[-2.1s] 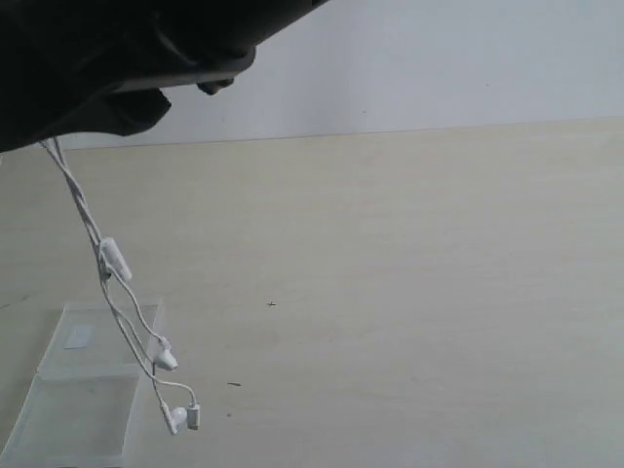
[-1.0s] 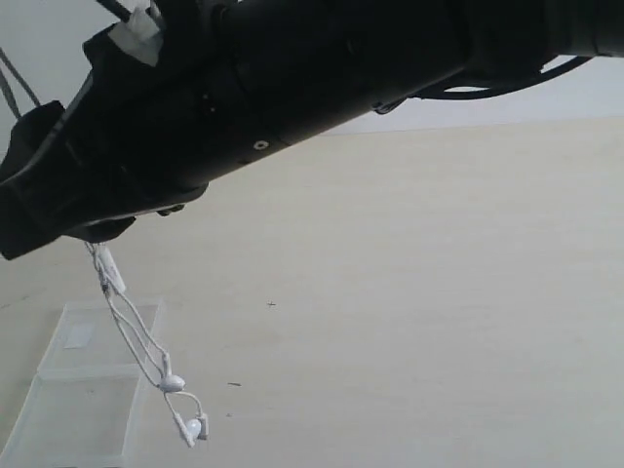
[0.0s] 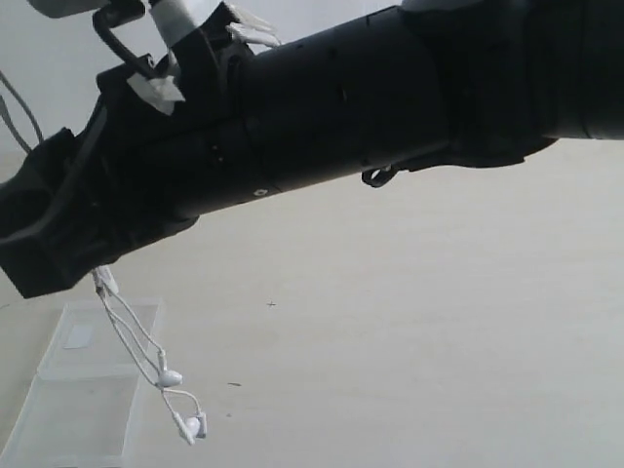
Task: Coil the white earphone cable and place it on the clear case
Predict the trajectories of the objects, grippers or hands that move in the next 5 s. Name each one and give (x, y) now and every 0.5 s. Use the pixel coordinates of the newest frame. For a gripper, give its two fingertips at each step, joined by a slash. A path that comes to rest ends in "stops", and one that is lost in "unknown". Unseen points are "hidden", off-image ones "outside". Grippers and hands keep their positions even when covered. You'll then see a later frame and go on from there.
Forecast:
white wired earphones: (105, 291) (44, 322) (105, 292) (66, 307) (97, 297) (88, 317) (34, 336) (91, 312) (62, 309) (68, 316) (60, 327)
robot's right gripper: outside/(28, 193) outside/(44, 214) (9, 229)/(28, 215) outside/(28, 219) (23, 242)/(24, 242) (12, 243)/(37, 220) (10, 238)/(41, 212) (9, 237)/(40, 211) (23, 222)/(33, 214) outside/(49, 191) outside/(41, 195)

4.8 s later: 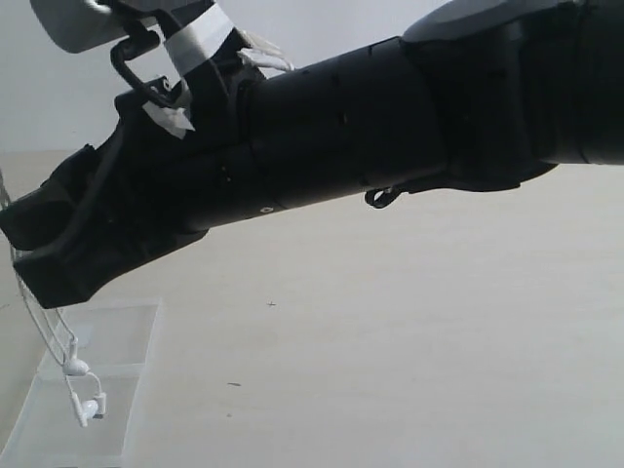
white wired earphones: (54, 322) (70, 336) (68, 344) (72, 343) (78, 300) (104, 247) (111, 233) (103, 265) (114, 257) (88, 239) (109, 224)
robot's right gripper: (0, 234)/(46, 200) outside/(34, 189) outside/(21, 194) outside/(18, 195) outside (54, 127)/(57, 125) outside outside outside outside outside

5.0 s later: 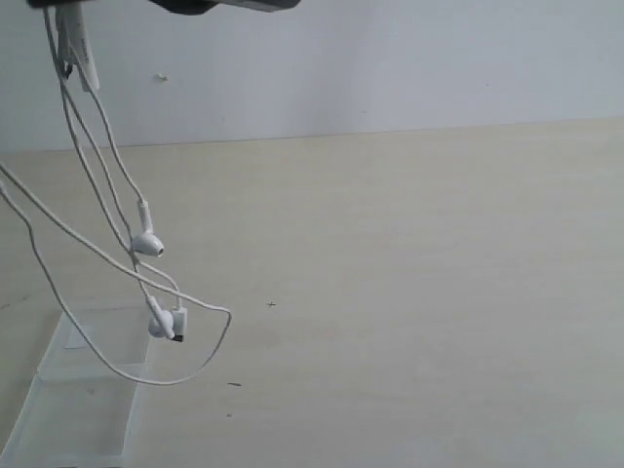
white wired earphones: (109, 224) (101, 200) (92, 175) (83, 165) (68, 202) (61, 208) (73, 201) (74, 207) (74, 212) (71, 214) (68, 210)
robot's left gripper: outside outside outside outside outside outside outside/(20, 26) (12, 40)/(52, 75) (33, 91)/(68, 123) (38, 63)/(72, 87) (39, 50)/(61, 64)

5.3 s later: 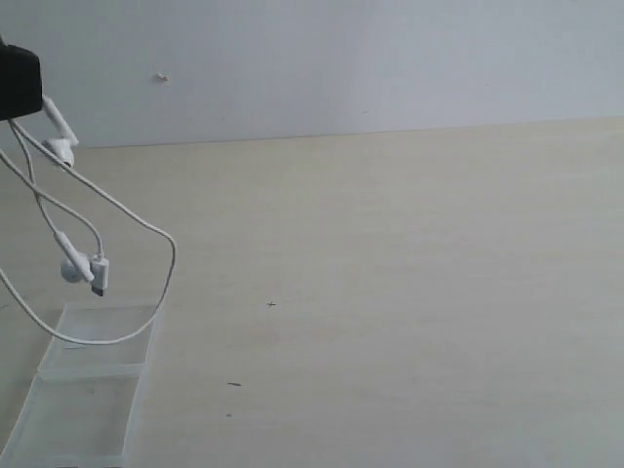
white wired earphones: (68, 205) (68, 190) (59, 175) (63, 171) (73, 249) (67, 309) (57, 343) (50, 331) (56, 327) (66, 311) (74, 297)
robot's left gripper: (42, 40)/(51, 45) (34, 32)/(35, 33) (28, 56)/(30, 57) (17, 72)/(19, 74) (21, 197)/(22, 199) (27, 309)/(27, 311) (20, 311)/(21, 313) outside outside (30, 273)/(31, 274) (57, 262)/(59, 263)
robot's right gripper: outside outside outside (191, 73)/(259, 72) (245, 189)/(283, 127) (168, 287)/(195, 210) (44, 304)/(75, 202) (125, 215)/(134, 199) (245, 252)/(245, 251) (316, 291)/(316, 290) (322, 307)/(322, 306)

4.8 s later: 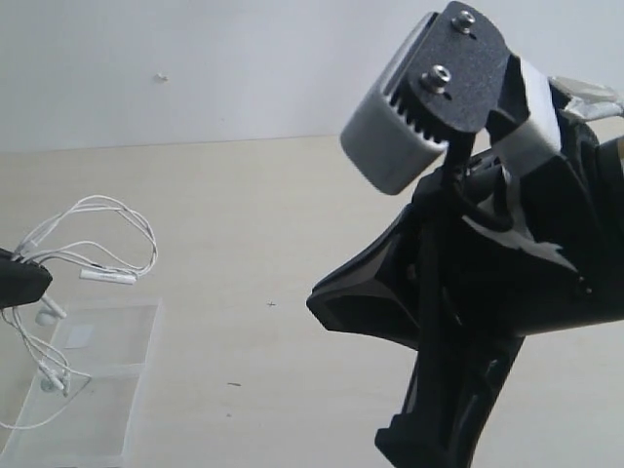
white wired earphones: (73, 292) (76, 304) (66, 314) (69, 343) (72, 372) (75, 390) stops
robot's left gripper: (45, 257)/(47, 259) (58, 270)/(60, 271) (50, 278)/(52, 279) (67, 308)/(69, 309) (81, 343)/(82, 344) (87, 370)/(88, 371) (82, 376)/(84, 377) (76, 394)/(78, 395) (76, 398)/(78, 398) (72, 369)/(78, 370) (59, 364)/(92, 372)

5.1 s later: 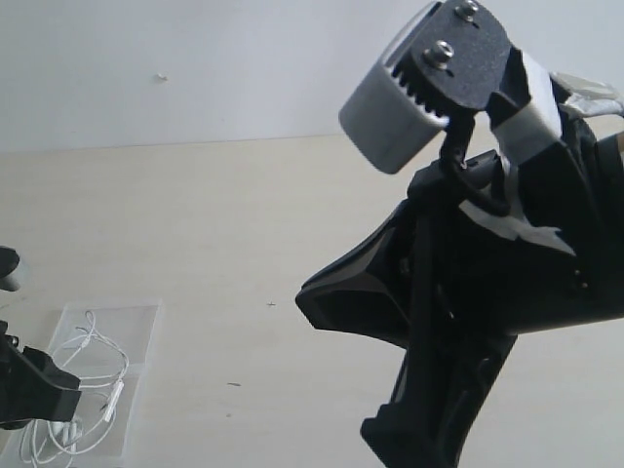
white wired earphones: (76, 394) (78, 398) (78, 398) (78, 398) (78, 402) (80, 407) stops
robot's left gripper: (59, 361)/(92, 368) (51, 319)/(115, 329) (72, 338)/(77, 340) (63, 368)/(64, 369) (73, 397)/(74, 397) (79, 414)/(80, 414) (86, 418)/(87, 418) (87, 407)/(88, 408) (63, 357)/(106, 373) (35, 313)/(82, 333) outside/(18, 157)
robot's right gripper: (311, 307)/(311, 306) (310, 307)/(311, 306) (310, 307)/(311, 306) (310, 307)/(311, 306) (310, 307)/(311, 306) (309, 307)/(309, 307) (308, 306)/(308, 305) (307, 305)/(308, 305) (304, 297)/(305, 296) (302, 293)/(303, 293) (313, 280)/(313, 280)

